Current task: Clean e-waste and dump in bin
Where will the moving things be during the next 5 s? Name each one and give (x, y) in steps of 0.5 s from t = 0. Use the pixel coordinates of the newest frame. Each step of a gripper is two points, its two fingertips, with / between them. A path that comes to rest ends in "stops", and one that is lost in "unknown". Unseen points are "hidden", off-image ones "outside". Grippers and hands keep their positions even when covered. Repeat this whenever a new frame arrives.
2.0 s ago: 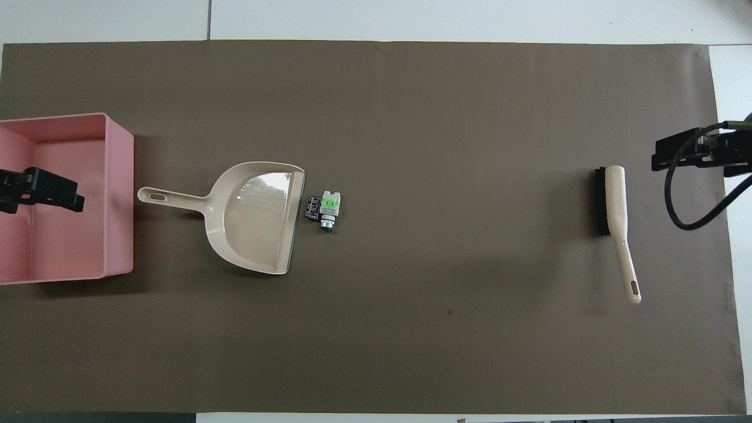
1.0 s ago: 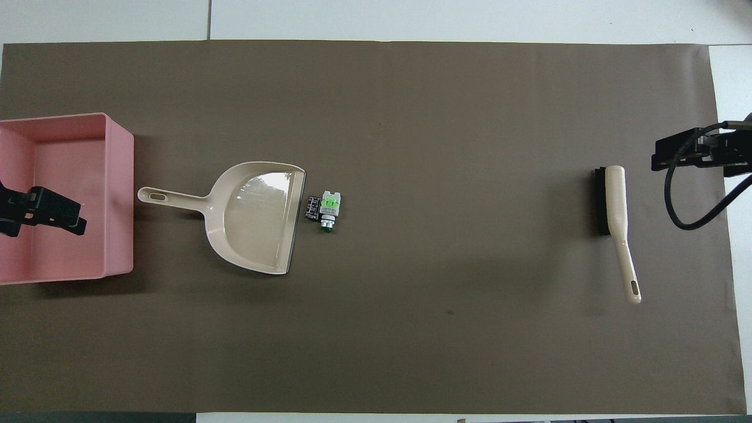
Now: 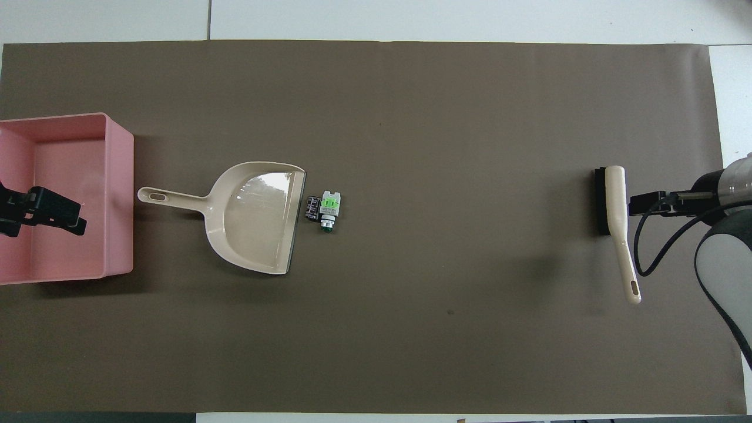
beige hand brush: (617, 224) (617, 224) (617, 224) (617, 224) (614, 223) (587, 203) (528, 197) (505, 190) (474, 178) (450, 181) (396, 216)
robot's left gripper: (74, 226)/(11, 229) (74, 226)/(11, 229) (74, 226)/(11, 229) (78, 227)/(14, 228) (112, 212)/(53, 201) (140, 190)/(107, 148) (169, 205)/(160, 159) (179, 215)/(180, 171) (186, 221)/(188, 183) (184, 208)/(185, 194) (160, 201)/(163, 186)
robot's right gripper: (687, 209)/(633, 208) (655, 238)/(609, 237) (650, 250)/(607, 249) (638, 253)/(607, 252) (623, 252)/(612, 252) (599, 232)/(587, 233) (538, 229)/(525, 230) (515, 219)/(503, 220) (486, 205)/(474, 207) (468, 203)/(455, 206) (410, 242)/(399, 246)

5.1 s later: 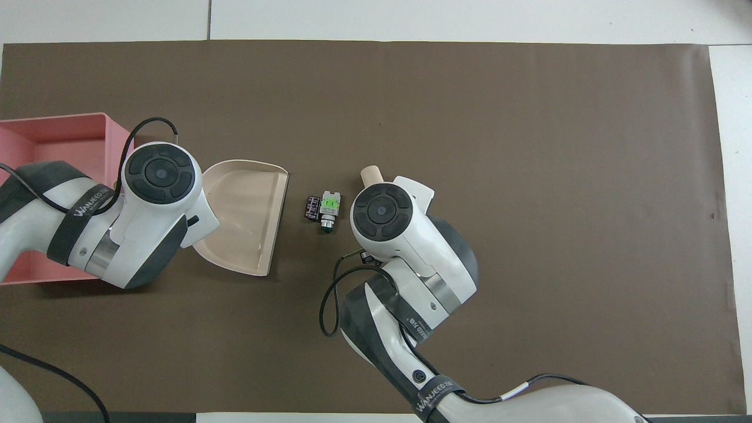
beige dustpan: (223, 215) (239, 218) (249, 220) (249, 220) (253, 223) (258, 222) (249, 203) (200, 168) (91, 159) (21, 173) (5, 185)
beige hand brush: (384, 224) (363, 235) (323, 244) (281, 260) (300, 261) (338, 250) (423, 214) (547, 186) (624, 192) (626, 204) (625, 217)
green and white push-button switch: (330, 210) (326, 212) (302, 219) (262, 233) (264, 235) (271, 232) (265, 214) (215, 184) (102, 178) (29, 190) hidden
black capacitor: (313, 208) (309, 209) (286, 213) (255, 215) (258, 217) (259, 212) (243, 189) (193, 160) (88, 152) (22, 161) hidden
robot's left gripper: (164, 203)/(168, 187) (187, 216)/(188, 201) (194, 220)/(195, 205) (194, 221)/(196, 206) (193, 224)/(194, 209) (205, 223)/(206, 208) (205, 211)/(205, 196) (156, 186)/(154, 170) (30, 183)/(28, 166) outside outside
robot's right gripper: (404, 246)/(393, 250) (381, 260)/(370, 264) (333, 273)/(322, 276) (287, 292)/(275, 294) (318, 292)/(306, 295) (347, 288)/(335, 291) (431, 244)/(417, 245) (564, 214)/(551, 215) (646, 220)/(634, 222) (639, 235)/(628, 236) (636, 247)/(624, 247)

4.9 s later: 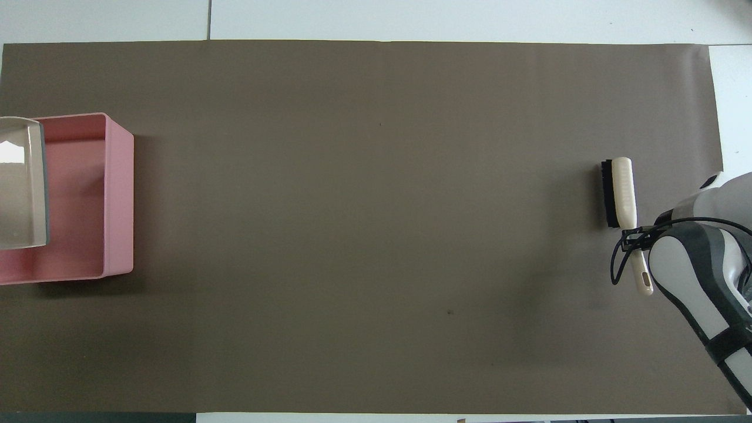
beige dustpan: (4, 183) (8, 190) (13, 187) (7, 182) (2, 185) (0, 185) (3, 184) (29, 191) (108, 180) (217, 203) (251, 214)
green and white push-button switch: hidden (4, 189) (59, 180) (75, 177) (75, 177) (75, 177) (75, 177) (75, 177) hidden hidden (75, 177)
robot's left gripper: outside outside outside outside outside outside outside outside (38, 184)/(38, 165) (161, 200)/(163, 185) (198, 215)/(199, 200)
robot's right gripper: (636, 245)/(625, 245) (643, 250)/(631, 251) (644, 253)/(632, 253) (650, 254)/(626, 256) (679, 209)/(631, 216) (712, 175)/(651, 175) outside/(689, 169) (728, 180)/(660, 173) (732, 186)/(665, 176) (724, 189)/(657, 181) (724, 186)/(656, 180)

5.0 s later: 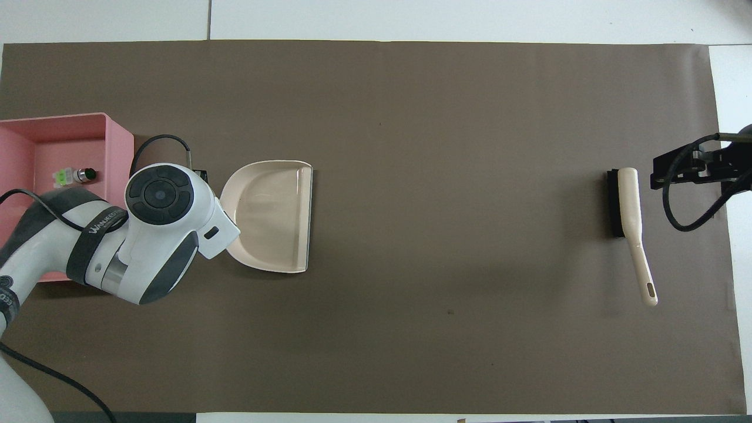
robot's left gripper: (199, 215)/(200, 200) (203, 216)/(205, 200) (190, 221)/(192, 177) (183, 210)/(175, 165) (151, 210)/(130, 170) (119, 218)/(86, 184) (99, 223)/(44, 209) (73, 195)/(9, 195) (70, 177)/(5, 179) (65, 182)/outside (69, 180)/(3, 178)
robot's right gripper: (724, 185)/(657, 180) (731, 176)/(662, 172) (732, 175)/(663, 172) (731, 175)/(663, 172) (729, 174)/(660, 171) (723, 174)/(654, 172) (723, 171)/(654, 171) stops

